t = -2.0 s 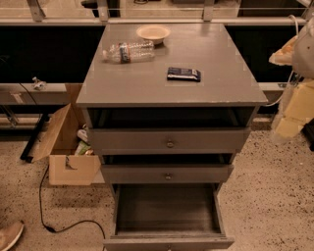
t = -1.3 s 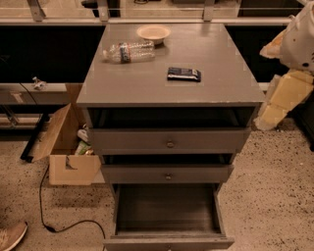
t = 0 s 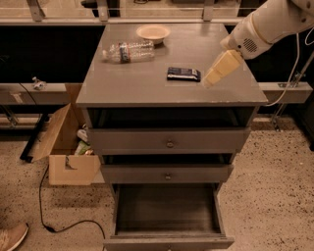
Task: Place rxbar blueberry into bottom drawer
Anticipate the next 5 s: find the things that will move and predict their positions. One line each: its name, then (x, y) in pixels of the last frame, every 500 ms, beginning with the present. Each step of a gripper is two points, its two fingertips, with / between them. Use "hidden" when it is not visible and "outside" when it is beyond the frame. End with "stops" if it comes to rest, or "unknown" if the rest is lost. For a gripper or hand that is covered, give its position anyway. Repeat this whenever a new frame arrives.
dark blue rxbar blueberry bar: (184, 74) (184, 74) (184, 74) (184, 74) (184, 74) (183, 75) (181, 76) (182, 77) (184, 77) (184, 81) (181, 93)
white gripper with yellow fingers: (205, 85)/(221, 43) (194, 84)/(214, 46) (186, 84)/(208, 50) (179, 86)/(200, 54) (173, 87)/(192, 59) (172, 85)/(184, 65) (173, 80)/(179, 69) (175, 80)/(181, 69) (177, 80)/(183, 68) (178, 84)/(184, 72) (175, 96)/(182, 82)

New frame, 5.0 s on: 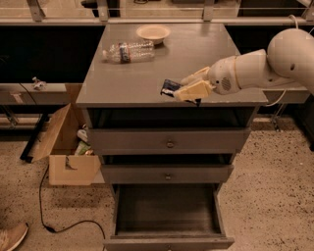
dark blue rxbar blueberry bar: (181, 93) (184, 112) (186, 131) (186, 158) (183, 165) (181, 180) (180, 198) (174, 211) (173, 215) (181, 213) (188, 211)
white gripper with yellow fingers: (175, 96)/(182, 82) (177, 116)/(184, 101) (180, 136)/(186, 120) (179, 164)/(185, 148) (176, 169)/(183, 154) (174, 185)/(180, 170) (173, 202)/(178, 189) (169, 214)/(173, 202) (167, 218)/(172, 207) (177, 216)/(181, 205) (184, 214)/(188, 204)

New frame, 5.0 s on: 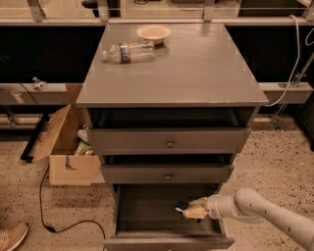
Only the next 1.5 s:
white gripper with yellow fingers: (184, 214)/(188, 204) (184, 212)/(190, 202) (186, 210)/(194, 201) (187, 208)/(197, 199)

